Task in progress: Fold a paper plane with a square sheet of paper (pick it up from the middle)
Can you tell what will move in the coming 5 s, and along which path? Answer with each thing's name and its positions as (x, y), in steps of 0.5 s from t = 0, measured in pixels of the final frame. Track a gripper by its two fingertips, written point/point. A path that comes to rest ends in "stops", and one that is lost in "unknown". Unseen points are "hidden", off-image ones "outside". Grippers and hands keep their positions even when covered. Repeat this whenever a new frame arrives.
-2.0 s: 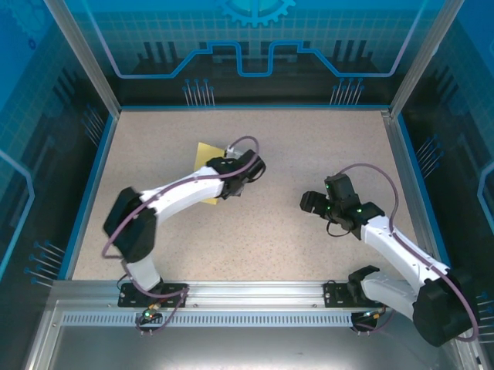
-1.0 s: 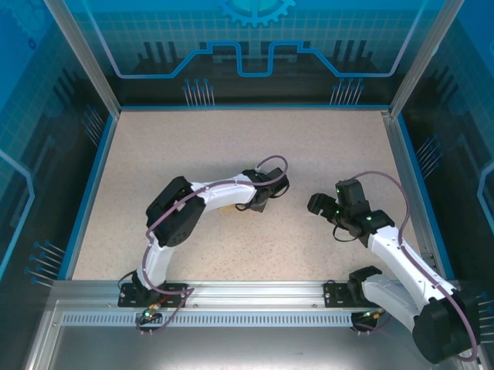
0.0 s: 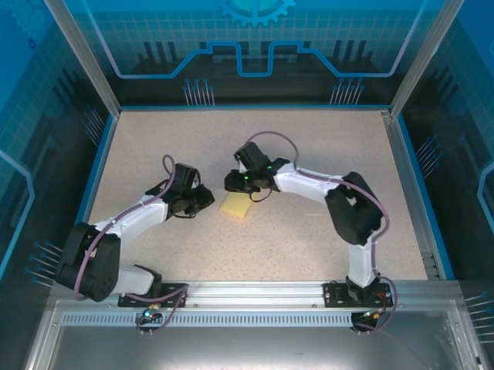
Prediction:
yellow sheet of paper: (240, 192) (242, 195) (247, 201) stops
robot's left gripper: (208, 201)/(211, 199) (211, 200)/(215, 197) (225, 203)/(227, 202) (236, 215)/(236, 215) (235, 220)/(235, 220) stops
robot's right gripper: (228, 186)/(235, 187) (228, 197)/(234, 198) (238, 210)/(244, 209) (242, 208)/(243, 209) (242, 212)/(242, 212) (239, 212)/(239, 212) (239, 216)/(239, 216) (243, 214)/(244, 214) (267, 193)/(270, 194) (258, 211)/(266, 214) (254, 217)/(261, 219)

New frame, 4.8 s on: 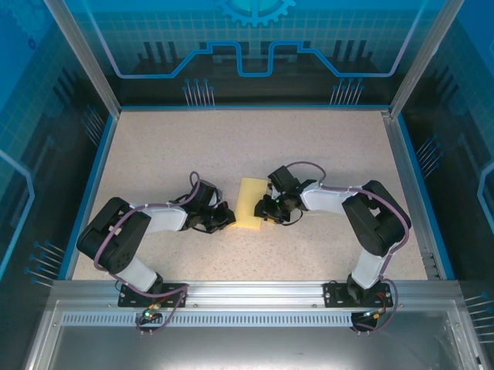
yellow sheet of paper: (250, 203) (250, 203) (250, 203) (251, 204) (257, 208) (256, 206) (250, 201) (251, 202) (266, 194) (268, 201) (265, 210)
robot's left gripper: (234, 222)/(234, 221) (234, 222)/(234, 221) (234, 222)/(234, 221) (234, 222)/(234, 221) (238, 210)/(240, 209) (239, 203)/(241, 202) (243, 199)/(245, 198) (244, 200)/(245, 199) (245, 199)/(246, 198) (253, 196)/(255, 195) (257, 204)/(257, 204)
robot's right gripper: (257, 216)/(264, 219) (252, 220)/(258, 223) (257, 224)/(260, 226) (257, 223)/(257, 223) (265, 232)/(265, 232) (263, 227)/(263, 227) (257, 220)/(259, 221) (262, 222)/(263, 222) (273, 208)/(273, 208) (275, 226)/(275, 226) (279, 227)/(279, 227)

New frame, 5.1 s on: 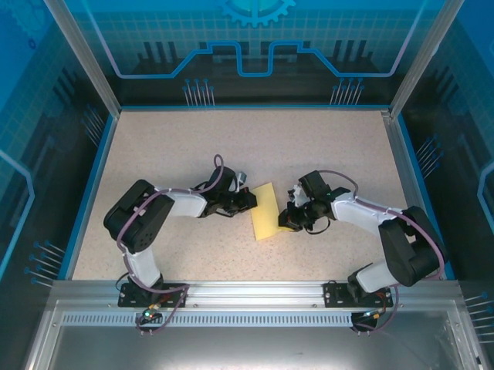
robot's right gripper: (278, 226)/(279, 226) (278, 226)/(281, 227) (278, 225)/(278, 225) (264, 218)/(264, 218) (259, 218)/(259, 218) stops

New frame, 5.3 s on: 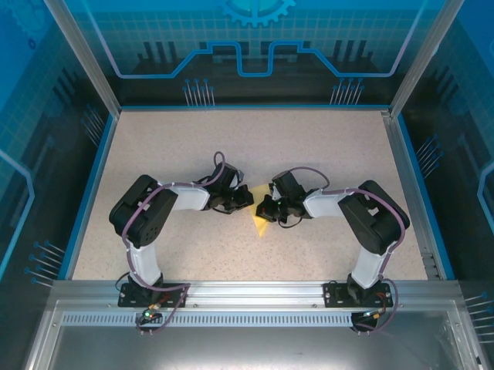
robot's left gripper: (251, 203)/(252, 202) (246, 195)/(247, 194) (240, 200)/(241, 199) (241, 201)/(242, 201) (250, 208)/(251, 208) stops

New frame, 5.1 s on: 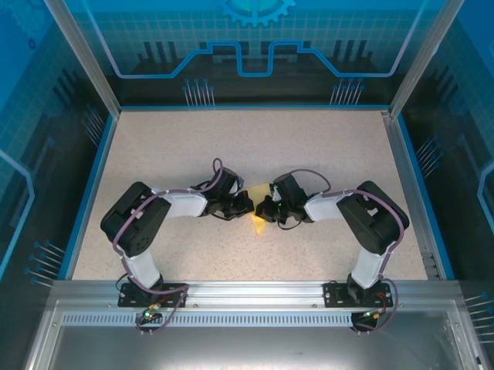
robot's right gripper: (256, 215)/(256, 215) (256, 215)/(256, 215) (261, 221)/(261, 221) (258, 226)/(258, 226) (257, 232)/(257, 232) (255, 233)/(255, 233) (257, 234)/(257, 234) (262, 223)/(262, 223) (262, 221)/(262, 221) stops

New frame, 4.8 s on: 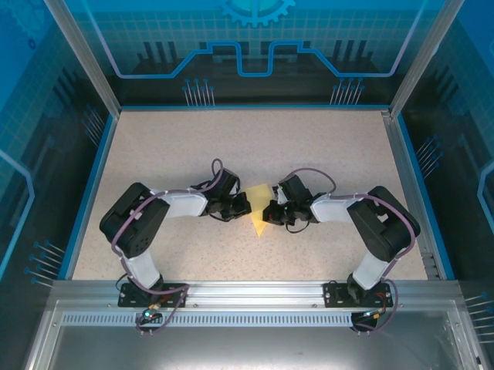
robot's left gripper: (249, 212)/(249, 211) (252, 219)/(253, 219) (260, 229)/(260, 229) (259, 233)/(260, 232) (259, 233)/(260, 232) (257, 234)/(258, 233) (253, 220)/(258, 219) (254, 214)/(258, 213) (252, 214)/(253, 214) stops
robot's right gripper: (264, 219)/(264, 219) (264, 219)/(264, 219) (264, 219)/(264, 219) (264, 218)/(264, 218) (272, 199)/(272, 199) (282, 195)/(283, 195) (284, 201)/(299, 205) (276, 207)/(288, 212) (265, 208)/(275, 212) stops

